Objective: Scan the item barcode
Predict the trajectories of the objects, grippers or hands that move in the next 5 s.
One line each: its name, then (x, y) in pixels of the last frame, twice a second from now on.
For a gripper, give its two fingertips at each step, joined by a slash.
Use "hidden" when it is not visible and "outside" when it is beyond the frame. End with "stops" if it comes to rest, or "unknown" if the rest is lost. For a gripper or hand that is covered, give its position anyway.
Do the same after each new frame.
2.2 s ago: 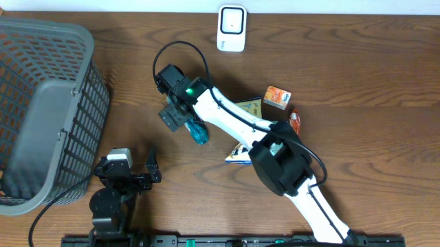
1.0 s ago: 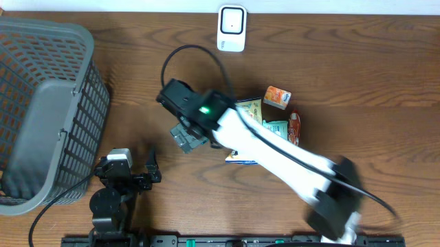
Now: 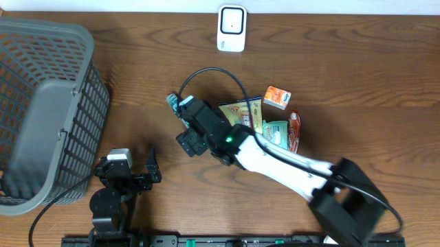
teal mouthwash bottle: (187, 119) (187, 119) (184, 121) (181, 122) (181, 122) (188, 111) (201, 57) (221, 23) (230, 13) (236, 14) (298, 7)
robot's right gripper: (182, 139)/(204, 121) (190, 141)/(206, 126) (193, 135)/(206, 122) (195, 130)/(199, 126) (186, 144)/(190, 138) (197, 139)/(200, 133) (218, 78)/(224, 71) (241, 35)/(246, 29) (246, 21)/(249, 15) (253, 24)/(254, 18) (319, 10)/(327, 3)

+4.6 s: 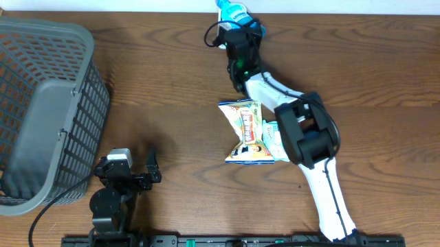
teal mouthwash bottle: (237, 14) (313, 5) hidden hidden hidden hidden (437, 127) stops
robot's right gripper: (256, 28)/(258, 22) (341, 8)/(351, 2) (420, 64)/(431, 64) outside (430, 99)/outside (331, 28)/(366, 28) (265, 57)/(291, 36) (267, 76)/(282, 60) (260, 108)/(271, 92) (269, 114)/(278, 98) (269, 108)/(279, 92)

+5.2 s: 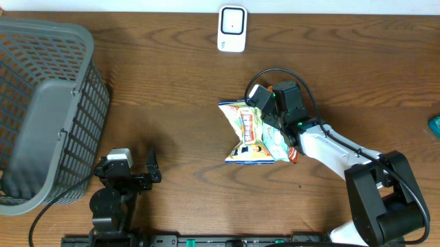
small orange tissue pack: (277, 97) (277, 97) (277, 97) (277, 97) (277, 97) (274, 98) hidden hidden hidden hidden (262, 64)
robot's right gripper: (269, 107)/(279, 91) (268, 107)/(278, 92) (272, 107)/(283, 93) (272, 108)/(279, 98) (273, 100)/(273, 100) (274, 80)/(278, 78) (263, 92)/(275, 85) (264, 103)/(278, 93) (265, 104)/(278, 93) (274, 102)/(274, 102) (267, 67)/(267, 67)

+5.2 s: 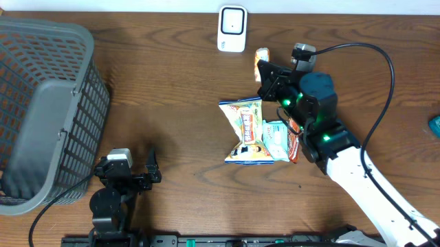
small orange tissue pack: (262, 64) (246, 100) (230, 138) (235, 141) (266, 116) (262, 107) (243, 65) (239, 57) (229, 34) (232, 30) (234, 26)
robot's right gripper: (260, 63)/(260, 63) (252, 127)/(252, 127) (227, 144)/(227, 144) (235, 135)/(235, 135) (266, 116)/(266, 116) (263, 106)/(263, 106) (242, 64)/(242, 64) (239, 53)/(239, 53) (229, 29)/(229, 29) (229, 13)/(229, 13) (240, 22)/(240, 22)

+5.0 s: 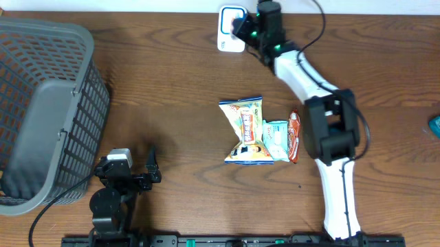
small orange tissue pack: (234, 26) (374, 59) (418, 106) (424, 109) stops
red candy bar: (294, 135) (294, 135) (294, 135) (294, 135) (294, 135) (294, 135) (296, 136) (300, 149) (291, 149) (279, 139) (272, 130)
robot's right gripper: (240, 22)/(240, 22) (387, 45)/(387, 45) (427, 95)/(427, 95) (436, 48)/outside (333, 43)/(359, 71) (281, 117)/(306, 126) (291, 126)/(309, 133) (306, 138)/(306, 138) (301, 150)/(301, 150) (290, 147)/(290, 147) (286, 142)/(286, 142)

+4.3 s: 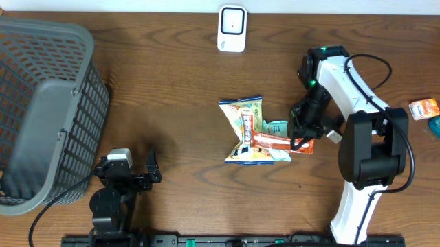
red candy bar: (282, 143) (275, 133) (268, 124) (254, 92) (244, 56) (241, 27) (245, 23) (240, 22) (250, 16) hidden hidden
robot's right gripper: (293, 148)/(293, 148) (289, 146)/(289, 146) (278, 125)/(278, 125) (266, 75)/(266, 75) (252, 37)/(252, 37) outside (259, 21)/(259, 21) (247, 14)/(247, 14) (253, 6)/(253, 6) outside outside

